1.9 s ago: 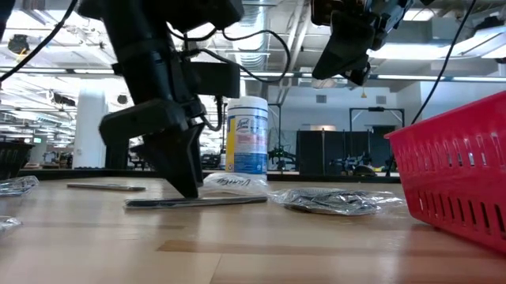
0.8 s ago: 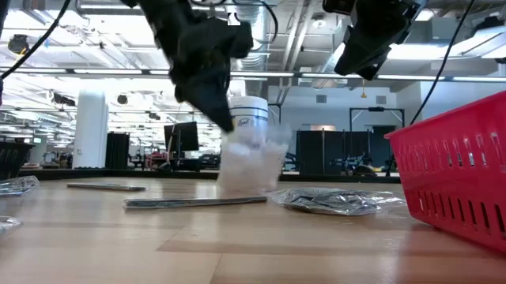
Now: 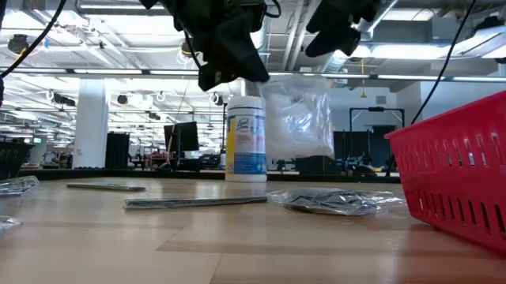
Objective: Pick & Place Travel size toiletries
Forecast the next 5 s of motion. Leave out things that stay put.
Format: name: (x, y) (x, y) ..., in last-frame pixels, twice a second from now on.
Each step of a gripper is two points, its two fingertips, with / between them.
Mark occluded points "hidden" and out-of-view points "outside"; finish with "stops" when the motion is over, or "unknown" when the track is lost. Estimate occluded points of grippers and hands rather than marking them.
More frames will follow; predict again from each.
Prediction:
clear bag of white cotton: (297, 118) (304, 104) (311, 90) (318, 78) (326, 72) (358, 49) (428, 25) hidden hidden hidden hidden
robot's left gripper: (265, 82)/(265, 82) (288, 43)/(288, 43) (289, 40)/(289, 40) (285, 42)/(285, 42) (288, 42)/(289, 38) (278, 31)/(285, 14) (279, 9)/outside outside outside outside outside
robot's right gripper: (307, 41)/(305, 63) (315, 48)/(309, 68) (322, 52)/(315, 72) (320, 57)/(316, 69) (322, 67)/(322, 67) (342, 37)/(342, 37) outside outside outside outside outside

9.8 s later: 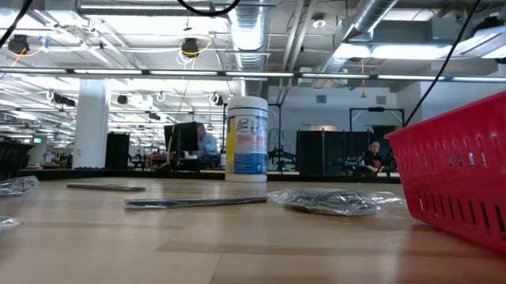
plastic-wrapped black comb: (106, 187) (106, 187) (106, 187) (106, 187) (106, 187) (106, 187) (106, 187) (106, 187) (106, 187) (110, 187) (171, 189)
robot's left gripper: outside outside outside outside outside outside (206, 30)/(206, 30) (122, 89)/(122, 89) (86, 157)/(86, 157) (90, 181)/(90, 181) (150, 194)/(150, 194)
robot's right gripper: outside outside outside outside outside outside (397, 6)/(397, 6) (280, 25)/(280, 25) (235, 7)/(235, 7) (273, 41)/(273, 41) (310, 57)/(310, 57)

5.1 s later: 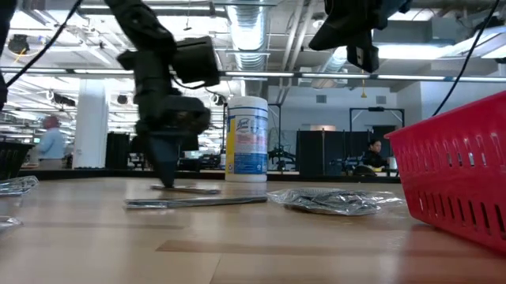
plastic-wrapped black comb: (186, 189) (240, 191) (265, 192) (267, 191) (270, 189) stops
robot's left gripper: (166, 193)/(166, 193) (232, 194)/(232, 194) (252, 158)/(252, 158) (247, 190)/(247, 190) (305, 191)/(305, 191) (327, 128)/(327, 128) (317, 118)/(317, 118) (254, 127)/(254, 127) (248, 154)/(248, 154) (245, 161)/(245, 161) (249, 157)/(249, 157)
robot's right gripper: (309, 57)/(309, 57) (310, 56)/(310, 56) (318, 77)/(318, 77) (320, 78)/(320, 78) (327, 73)/(327, 73) (327, 71)/(327, 71) (322, 71)/(322, 71) (319, 54)/(319, 54) (312, 111)/(313, 119) (308, 115)/(310, 128) (319, 133)/(313, 134)

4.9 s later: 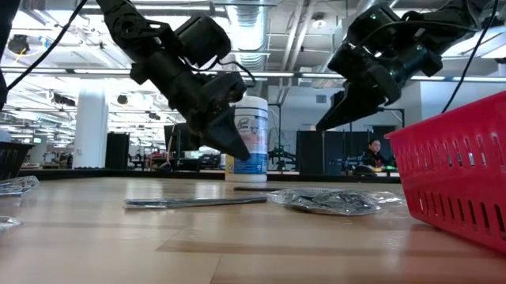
plastic-wrapped black comb: (271, 189) (271, 189) (272, 188) (276, 183) (280, 179) (280, 179) (280, 180) (282, 178) (284, 148) (295, 93) (311, 64)
robot's left gripper: (248, 158)/(248, 158) (250, 156)/(250, 156) (246, 165)/(246, 165) (247, 176)/(247, 176) (245, 191)/(245, 191) (242, 193)/(242, 193) (240, 195)/(240, 195) (240, 194)/(240, 194) (252, 122)/(252, 121) (242, 86)/(245, 84) (248, 80)/(251, 76)
robot's right gripper: (319, 134)/(314, 136) (316, 132)/(313, 134) (309, 155)/(305, 154) (305, 158)/(305, 157) (302, 155)/(303, 156) (308, 163)/(308, 167) (294, 186)/(294, 187) (295, 192)/(295, 192) (292, 161)/(292, 161) (301, 97)/(301, 97) (312, 74)/(312, 74)

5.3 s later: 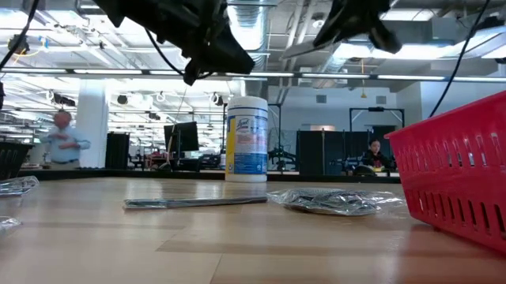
plastic-wrapped black comb: (315, 46) (325, 20) (378, 20) (443, 29) (477, 50) hidden hidden hidden hidden hidden hidden
robot's left gripper: (251, 70)/(254, 66) (250, 59)/(253, 53) (247, 48)/(250, 41) (247, 48)/(249, 41) (246, 44)/(248, 37) (246, 44)/(248, 37) (246, 44)/(248, 37) (246, 44)/(248, 37) (246, 44)/(248, 36) (243, 42)/(244, 33) (240, 43)/(241, 34)
robot's right gripper: (315, 54)/(315, 54) (324, 30)/(324, 30) (402, 14)/(402, 14) outside outside outside outside outside outside (463, 50)/(478, 55) (432, 58)/(447, 64)

